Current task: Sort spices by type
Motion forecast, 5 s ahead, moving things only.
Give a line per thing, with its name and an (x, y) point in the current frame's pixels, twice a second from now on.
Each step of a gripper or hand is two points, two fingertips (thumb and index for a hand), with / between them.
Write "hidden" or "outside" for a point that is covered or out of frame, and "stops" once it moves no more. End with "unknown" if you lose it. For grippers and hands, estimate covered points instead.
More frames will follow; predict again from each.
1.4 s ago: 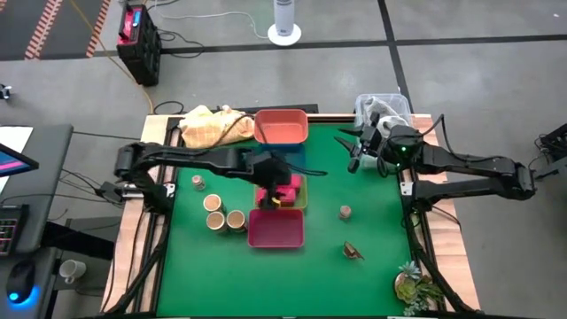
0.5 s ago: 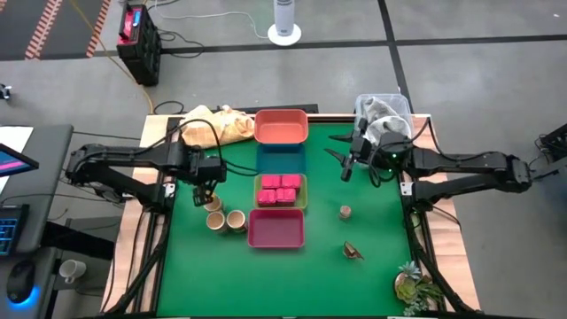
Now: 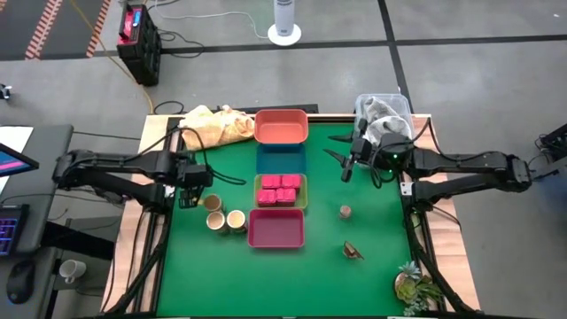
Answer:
small glass spice jar with pinkish contents: hidden hidden hidden hidden hidden hidden hidden (246, 144) (268, 126) stops
robot's left gripper: (196, 173)/(197, 188) (196, 170)/(199, 184) (197, 173)/(197, 187) (199, 178)/(199, 187) (201, 178)/(200, 185) (204, 172)/(204, 179) (222, 159)/(221, 167) (239, 142)/(238, 149) (259, 127)/(258, 134) (271, 117)/(270, 123) (269, 123)/(269, 129)

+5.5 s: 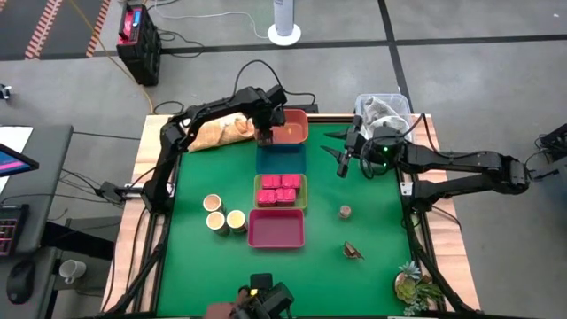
small glass spice jar with brownish contents: (345, 213) (345, 213) (345, 213) (345, 213) hidden hidden hidden hidden hidden (304, 151) hidden
robot's left gripper: (269, 129)/(269, 137) (279, 120)/(279, 132) (280, 133)/(280, 146) (262, 155)/(264, 168) (261, 159)/(264, 173) (253, 157)/(257, 170) (249, 158)/(252, 172) (250, 162)/(253, 175) (257, 165)/(258, 179) (253, 157)/(255, 169) (250, 153)/(253, 165)
robot's right gripper: (320, 146)/(324, 134) (321, 148)/(325, 136) (328, 169)/(330, 157) (333, 187)/(337, 177) (344, 205)/(349, 191) (341, 217)/(345, 202) (345, 222)/(347, 207) (343, 215)/(344, 205) (331, 202)/(331, 191) (311, 163)/(313, 152) (292, 148)/(293, 139)

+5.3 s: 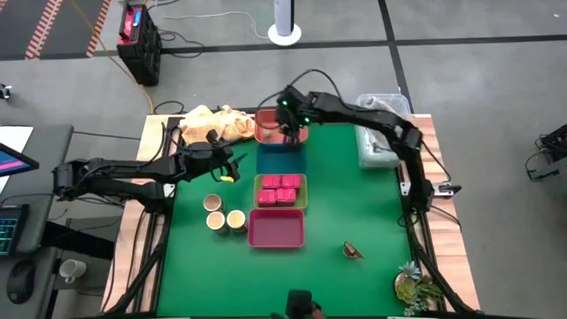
hand on the right: (312, 317)/(315, 308) (317, 315)/(316, 294) (318, 315)/(316, 293) outside outside outside outside outside outside outside outside
robot's left gripper: (242, 142)/(248, 152) (243, 144)/(248, 155) (245, 148)/(249, 160) (241, 154)/(245, 166) (236, 159)/(240, 171) (233, 152)/(238, 165) (232, 145)/(238, 158) (232, 145)/(237, 157) (232, 166)/(235, 178) (217, 191)/(216, 204) (217, 189)/(217, 202)
robot's right gripper: (283, 133)/(285, 124) (287, 135)/(290, 126) (287, 136)/(290, 125) (286, 130)/(289, 117) (305, 179)/(308, 165) (331, 219)/(337, 206) (342, 234)/(349, 222) (350, 247)/(358, 235) (339, 227)/(344, 214) (326, 219)/(330, 205) (326, 222)/(330, 207)

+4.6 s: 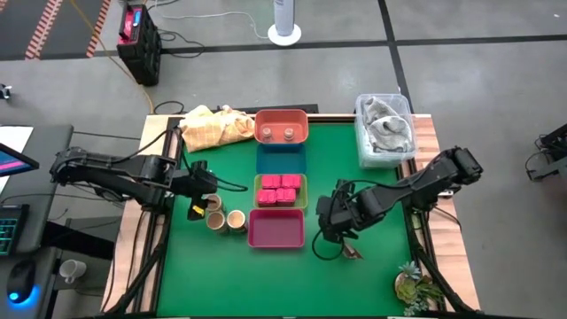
small brown pointed spice packet: (352, 252) hidden hidden hidden hidden hidden hidden hidden (278, 153) (283, 157) hidden
robot's left gripper: (217, 189)/(216, 201) (217, 189)/(217, 202) (217, 189)/(217, 201) (214, 189)/(214, 201) (212, 189)/(213, 201) (213, 178)/(215, 191) (212, 170)/(215, 183) (214, 169)/(218, 181) stops
robot's right gripper: (325, 217)/(329, 203) (329, 228)/(333, 214) (349, 245)/(356, 231) (352, 257)/(357, 242) (357, 247)/(359, 240) (351, 215)/(351, 215) (315, 165)/(315, 165) (292, 148)/(292, 147) (283, 146)/(283, 145) (289, 151)/(289, 151) (295, 150)/(295, 149)

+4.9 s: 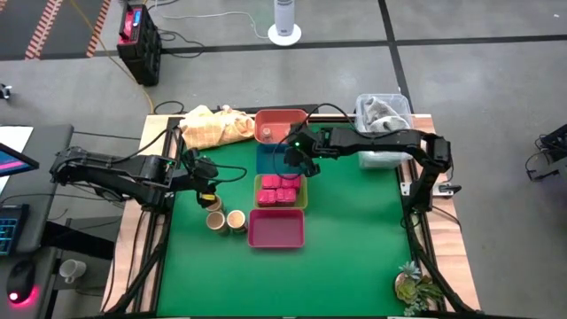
robot's left gripper: (218, 168)/(222, 180) (218, 168)/(222, 180) (218, 168)/(222, 180) (218, 172)/(222, 184) (219, 194)/(219, 206) (218, 189)/(219, 201) (214, 184)/(209, 201) (212, 186)/(199, 202) (211, 196)/(194, 209) (220, 199)/(203, 208) (222, 196)/(205, 206)
robot's right gripper: (294, 150)/(294, 150) (286, 155)/(286, 154) (284, 161)/(283, 159) (287, 159)/(283, 151) (293, 147)/(292, 135) (299, 154)/(301, 141) (295, 156)/(298, 143) (302, 160)/(304, 148) (312, 163)/(315, 150) (325, 165)/(328, 152) (325, 165)/(329, 152)

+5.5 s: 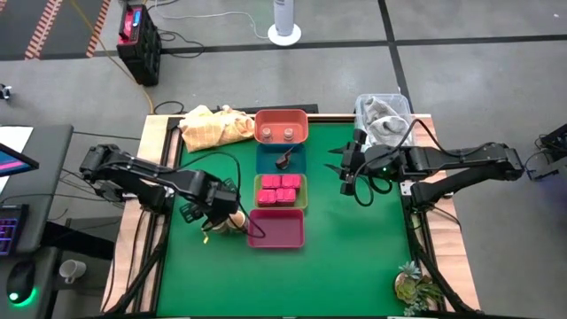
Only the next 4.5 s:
spice canister with gold lid: hidden hidden hidden hidden (259, 213) hidden hidden hidden (261, 225) (261, 225)
robot's left gripper: (223, 199)/(206, 209) (219, 197)/(205, 206) (225, 185)/(212, 195) (243, 177)/(234, 192) (254, 201)/(245, 216) (262, 212)/(252, 227) (263, 211)/(253, 229) (251, 206)/(245, 226) (245, 208)/(242, 228) (240, 211)/(237, 230)

